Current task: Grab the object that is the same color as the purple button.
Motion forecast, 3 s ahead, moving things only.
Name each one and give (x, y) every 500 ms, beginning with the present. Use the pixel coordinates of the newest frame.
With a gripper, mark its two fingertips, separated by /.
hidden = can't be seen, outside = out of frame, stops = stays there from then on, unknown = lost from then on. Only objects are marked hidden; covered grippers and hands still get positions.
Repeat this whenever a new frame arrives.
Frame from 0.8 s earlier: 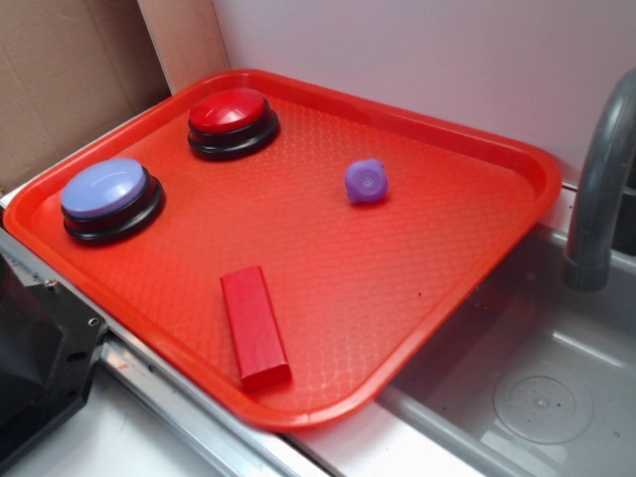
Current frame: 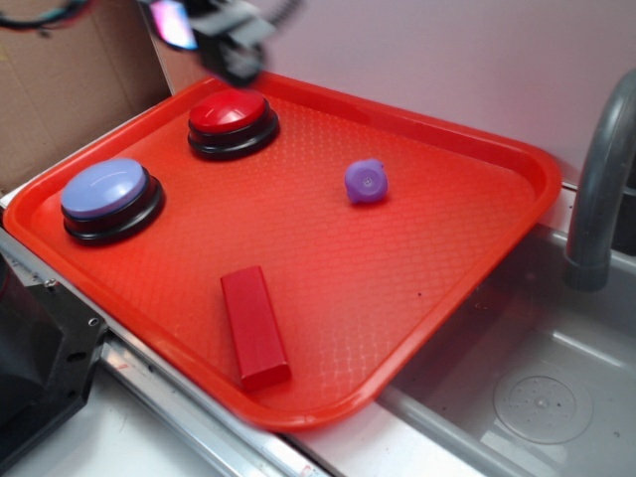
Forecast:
robot's right gripper: (203, 58)/(249, 85) (371, 50)/(422, 105) (292, 137)/(335, 176) (295, 164)/(336, 201) (295, 164)/(336, 201) (328, 180)/(368, 219) (361, 177)/(392, 201)

